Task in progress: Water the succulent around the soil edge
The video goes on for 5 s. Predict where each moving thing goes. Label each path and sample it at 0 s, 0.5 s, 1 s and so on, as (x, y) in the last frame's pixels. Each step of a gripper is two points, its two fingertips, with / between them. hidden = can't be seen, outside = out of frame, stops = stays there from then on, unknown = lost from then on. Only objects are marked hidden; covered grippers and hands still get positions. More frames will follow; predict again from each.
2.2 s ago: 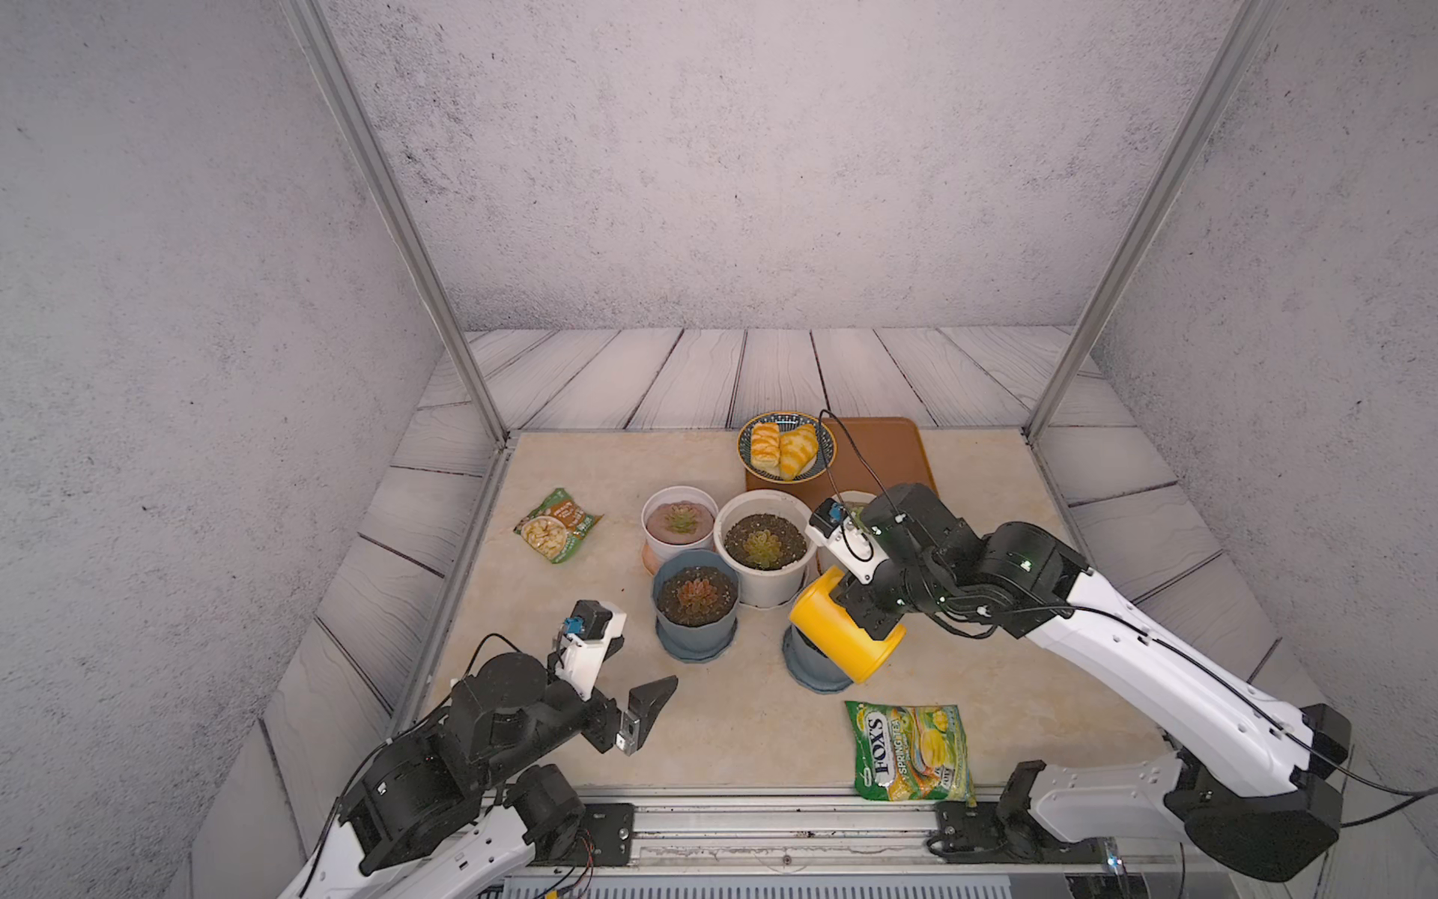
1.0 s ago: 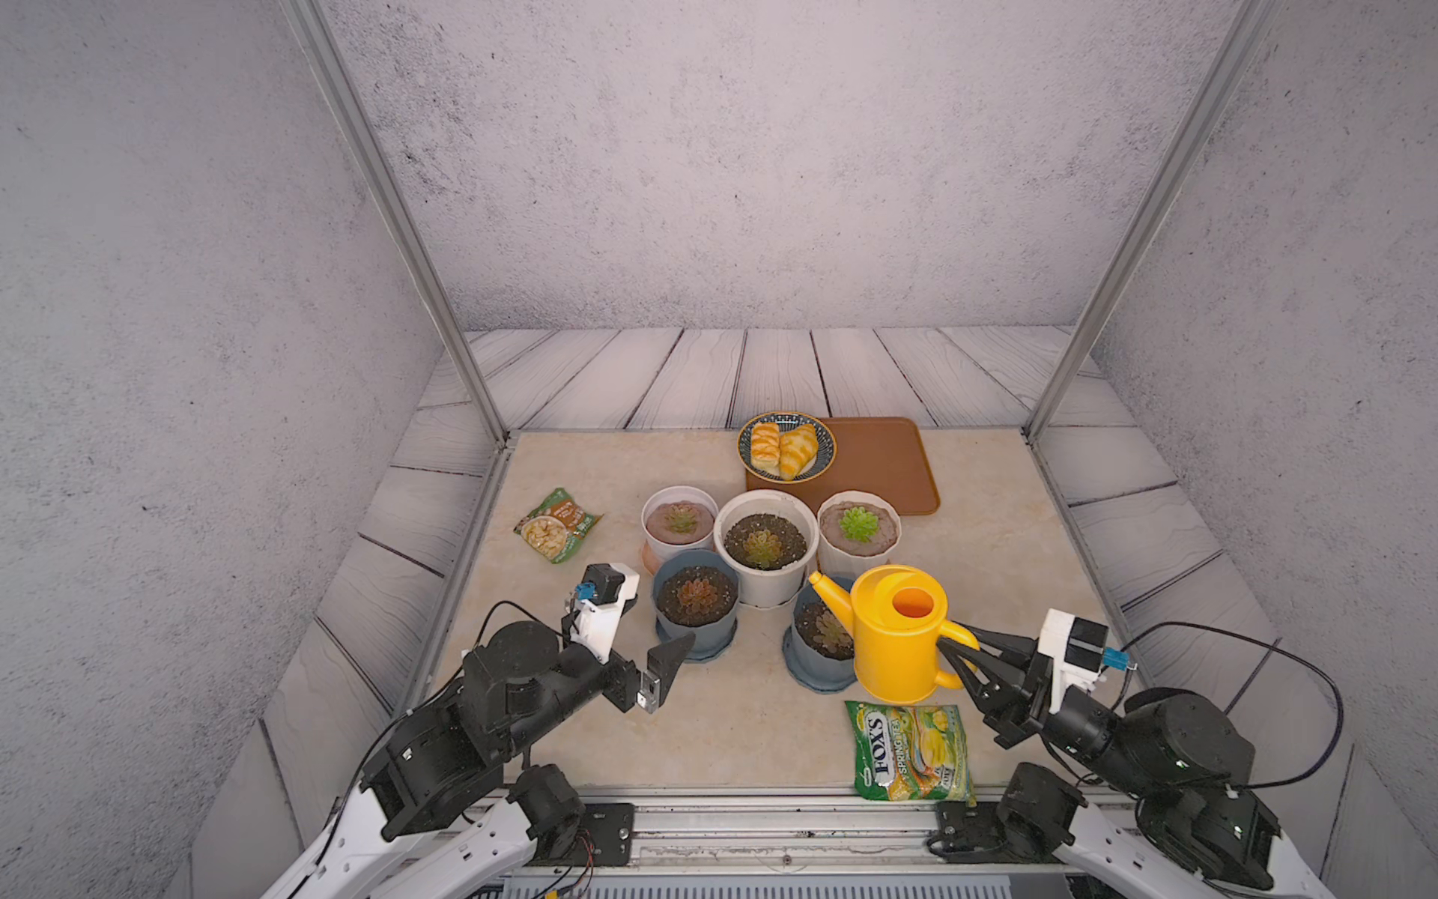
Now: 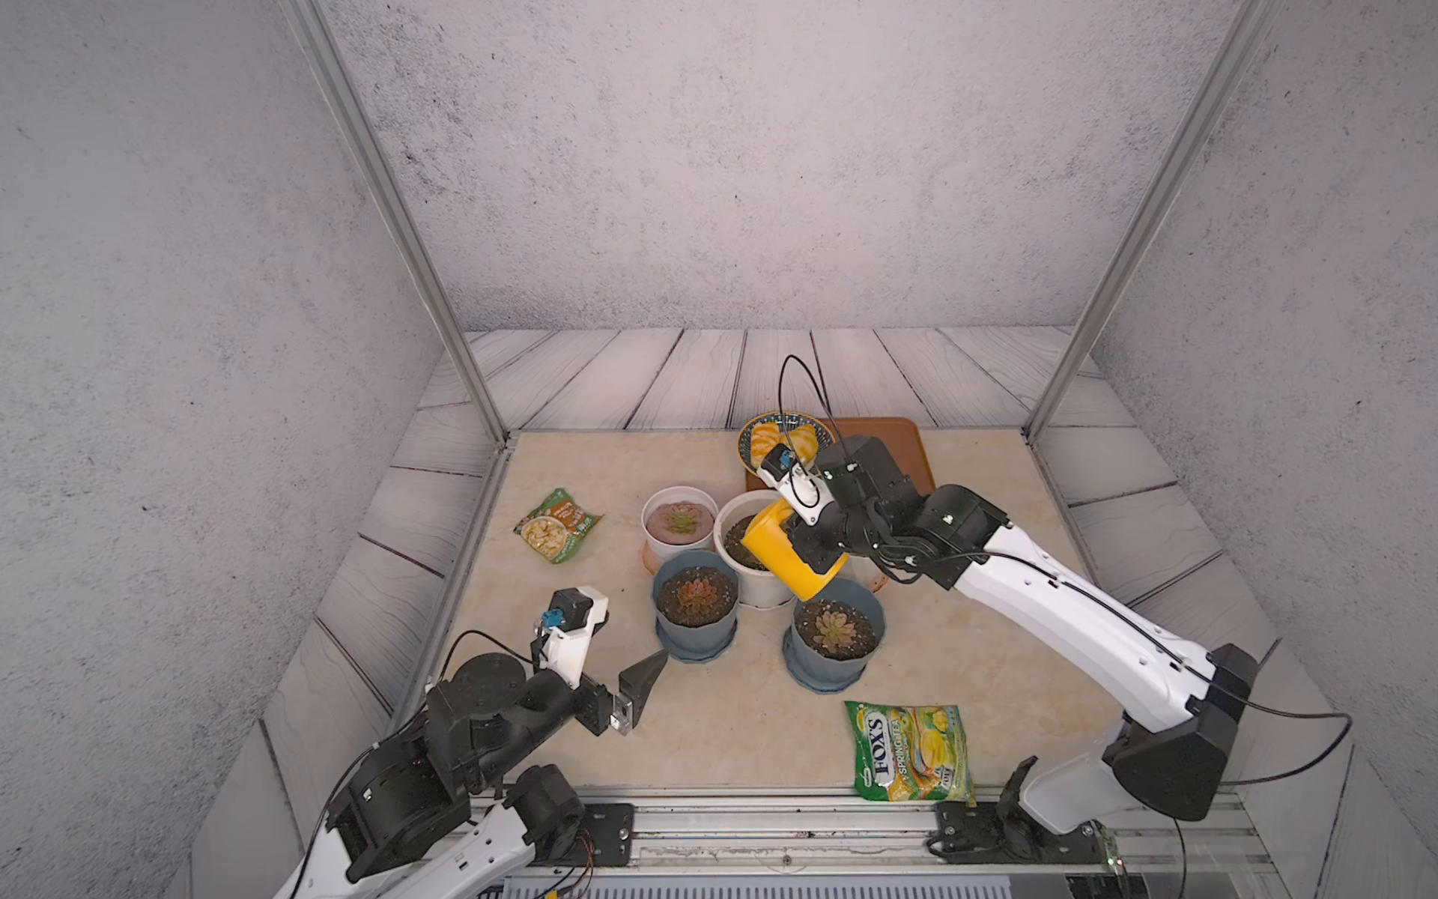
yellow watering can: (793, 548) (769, 528) (760, 520) (762, 522) (764, 523) (771, 511) (779, 500) (799, 511) (816, 524) (908, 547) (960, 545)
robot's right gripper: (783, 527)/(791, 518) (748, 509)/(756, 501) (760, 488)/(768, 480) (776, 486)/(784, 478) (792, 493)/(800, 484) (805, 506)/(814, 497) (806, 522)/(815, 514) (789, 528)/(798, 520) (764, 514)/(773, 507) (755, 482)/(764, 475) (776, 483)/(785, 476)

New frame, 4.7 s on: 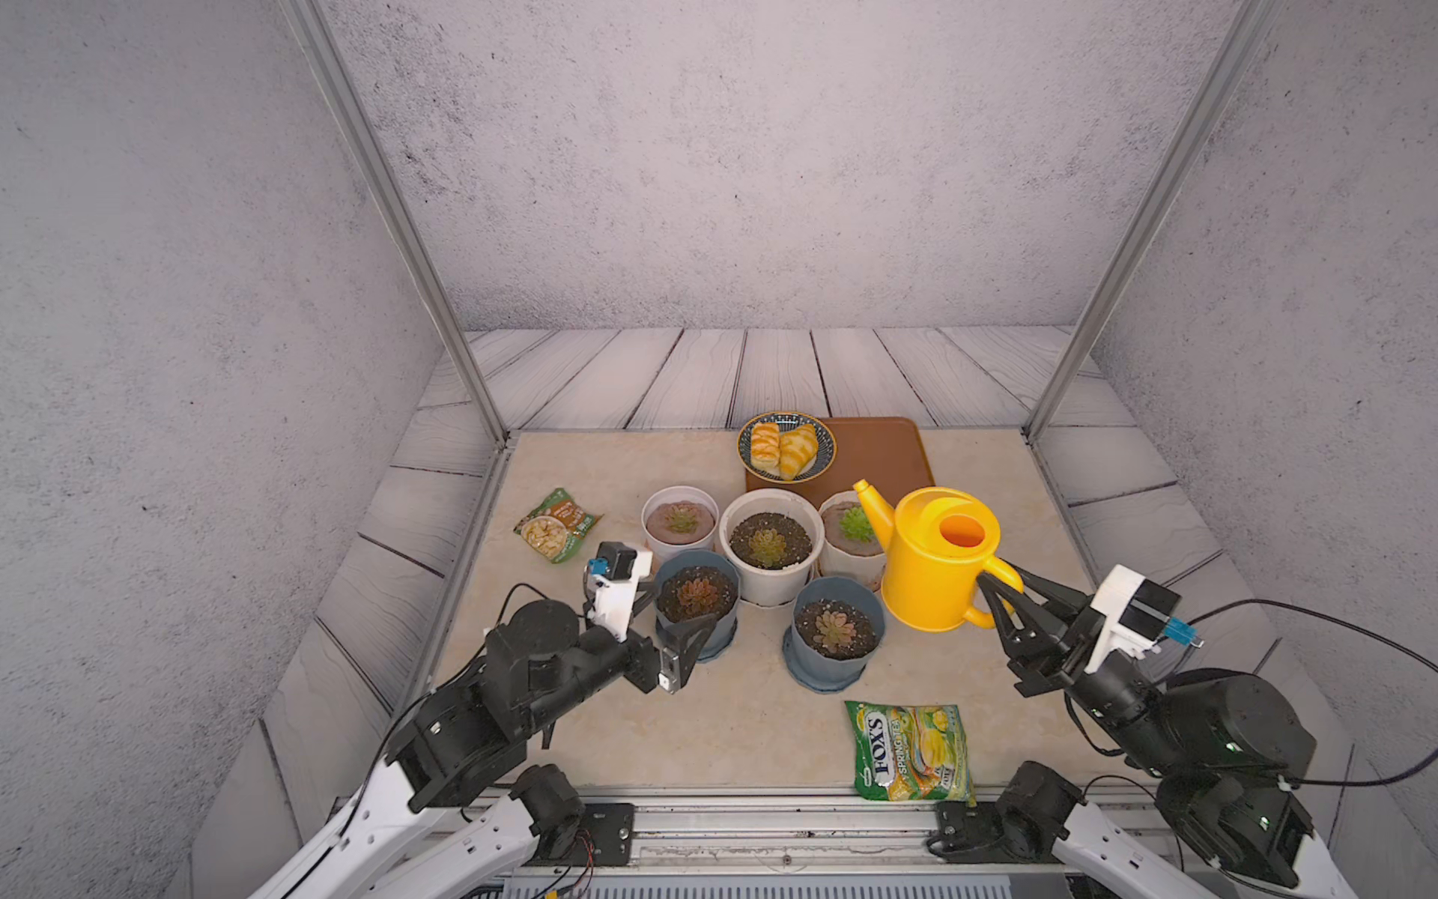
yellow watering can: (939, 555) (971, 539) (888, 517) (879, 513) (870, 502) (861, 491) (869, 487) (887, 484) (893, 495) (896, 512) (899, 528)
robot's left gripper: (622, 622)/(676, 665) (622, 623)/(676, 665) (623, 620)/(678, 661) (695, 564)/(749, 593) (761, 480)/(818, 518) (745, 503)/(799, 545) (741, 498)/(797, 539) (745, 501)/(800, 542) (747, 504)/(801, 544) stops
robot's right gripper: (762, 475)/(772, 469) (783, 490)/(792, 483) (880, 533)/(889, 523) (1001, 557)/(1012, 549) (890, 498)/(901, 492) (866, 483)/(876, 478) (854, 462)/(864, 458) (872, 453)/(883, 449) (889, 463)/(899, 459) (905, 477)/(916, 473) (915, 501)/(926, 497)

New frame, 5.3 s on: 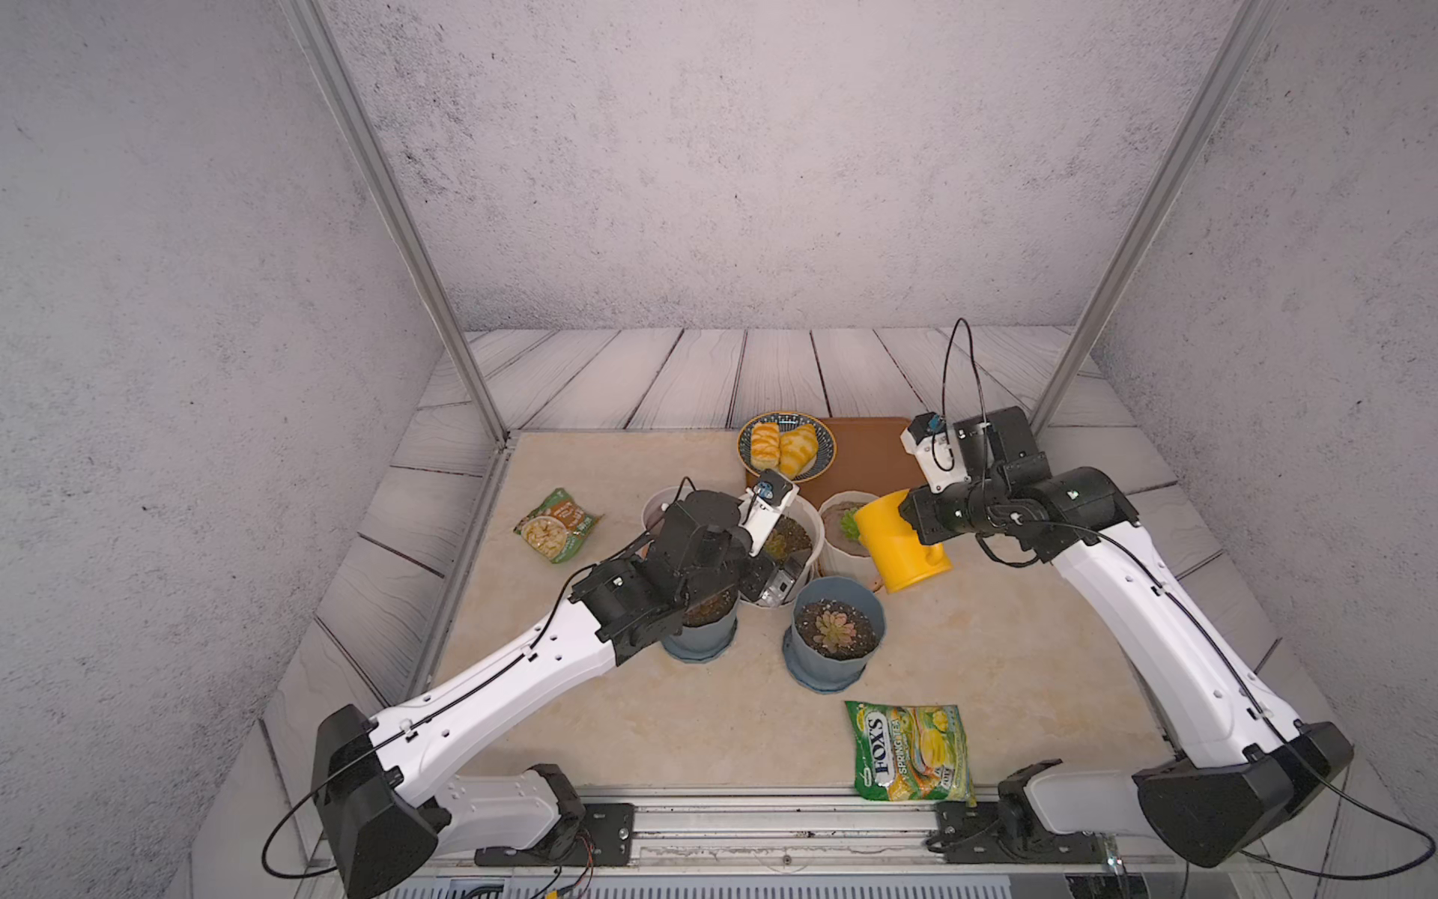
yellow watering can: (901, 539) (893, 520) (885, 500) (886, 493) (899, 506) (917, 527) (900, 540) (882, 525) (893, 515) (918, 516) (896, 540)
robot's left gripper: (756, 509)/(809, 554) (757, 510)/(809, 556) (758, 511)/(810, 558) (759, 513)/(810, 559) (760, 513)/(811, 560) (761, 514)/(812, 561) (762, 515)/(813, 563) (764, 516)/(815, 566) (766, 517)/(815, 567) (752, 516)/(807, 560) (741, 490)/(802, 508)
robot's right gripper: (901, 511)/(912, 508) (878, 492)/(888, 489) (872, 459)/(882, 456) (886, 456)/(897, 453) (897, 476)/(908, 473) (916, 496)/(927, 493) (903, 517)/(913, 514) (888, 499)/(898, 497) (886, 467)/(896, 465) (932, 510)/(943, 505) (921, 549)/(929, 542)

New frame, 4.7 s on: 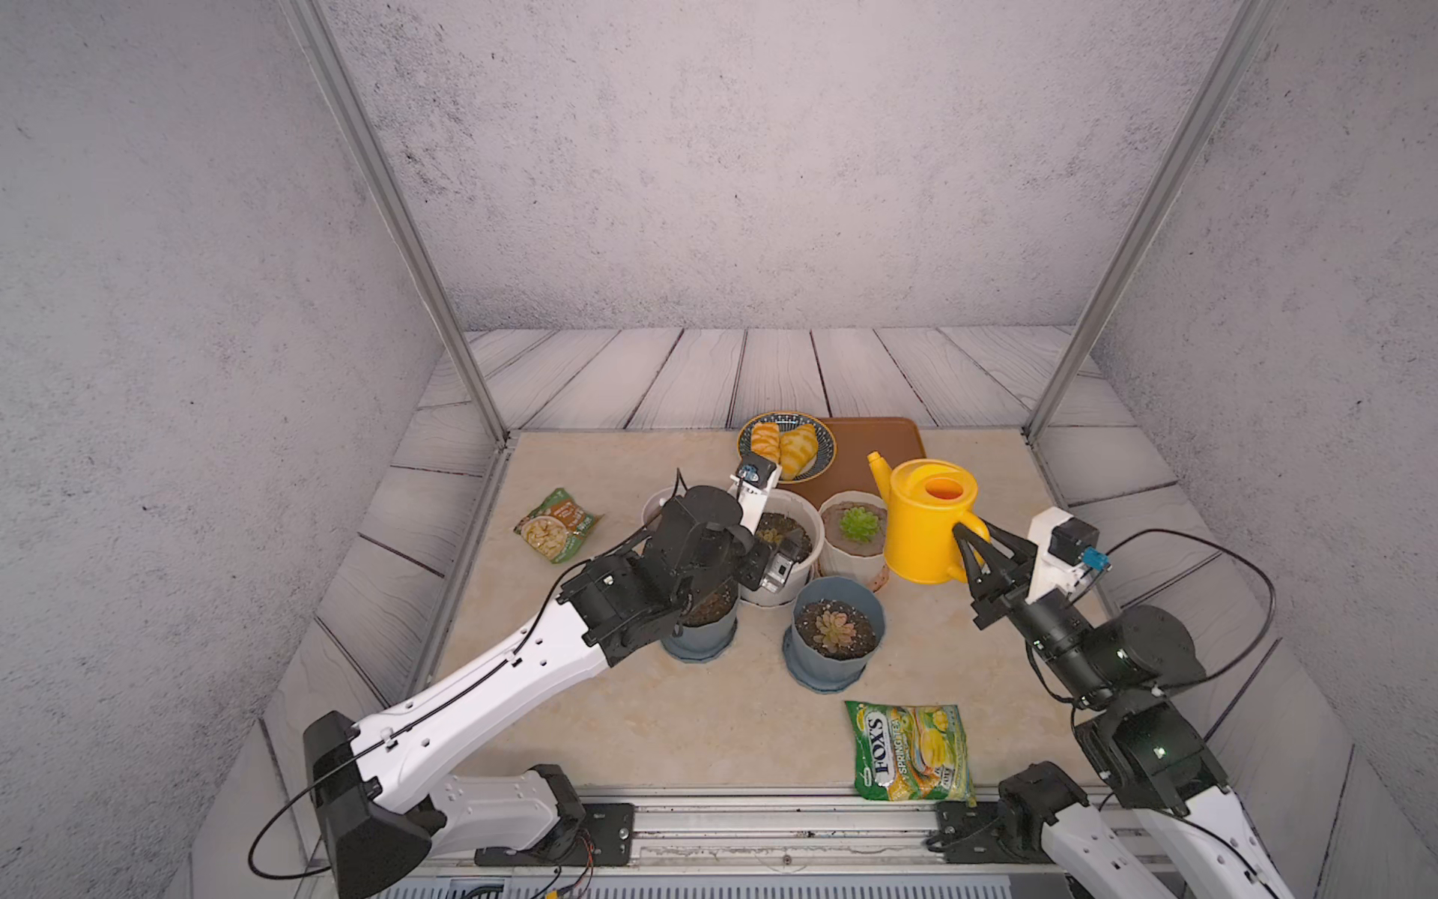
yellow watering can: (928, 517) (874, 555) (867, 551) (821, 551) (804, 560) (926, 490) (948, 528) (933, 539) (927, 523) stops
robot's left gripper: (736, 498)/(798, 533) (769, 500)/(820, 509) (808, 498)/(831, 496) (767, 471)/(783, 470) (770, 482)/(793, 486) (647, 526)/(712, 555) (620, 622)/(677, 661) (608, 625)/(664, 666) stops
robot's right gripper: (952, 526)/(963, 520) (909, 554)/(916, 547) (897, 554)/(904, 545) (832, 568)/(840, 560) (827, 605)/(835, 596) (936, 542)/(948, 539) (952, 566)/(964, 566) (939, 579)/(949, 579) (925, 556)/(950, 554) (934, 554)/(994, 554) (931, 579)/(991, 575)

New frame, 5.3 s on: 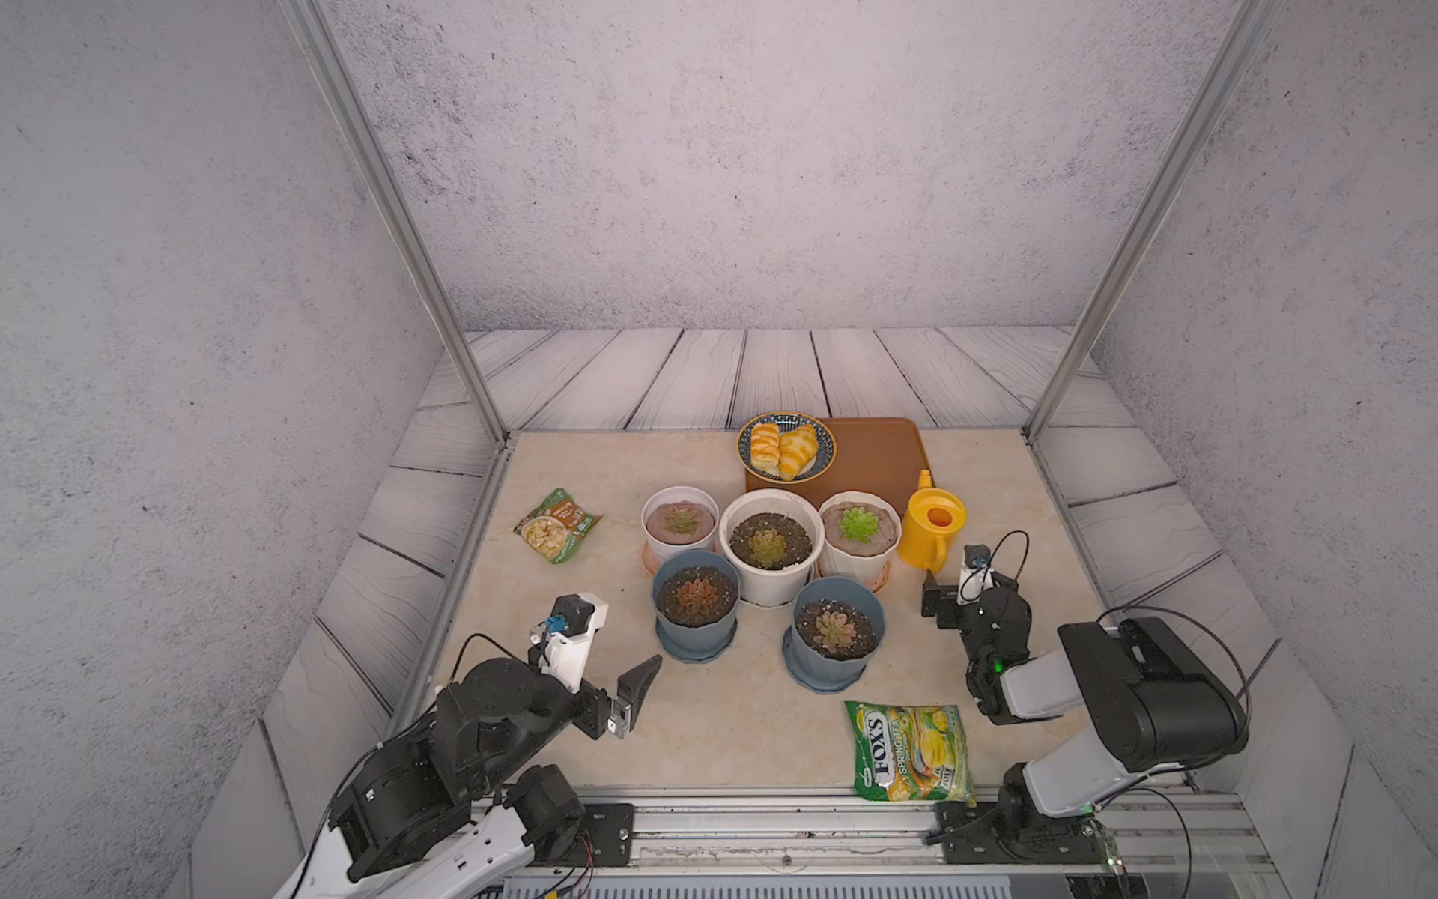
robot's left gripper: (601, 622)/(660, 660) (595, 617)/(657, 651) (592, 608)/(656, 634) (524, 595)/(586, 587) (551, 570)/(607, 567) (547, 547)/(602, 542) stops
robot's right gripper: (930, 572)/(988, 571) (939, 539)/(998, 543) stops

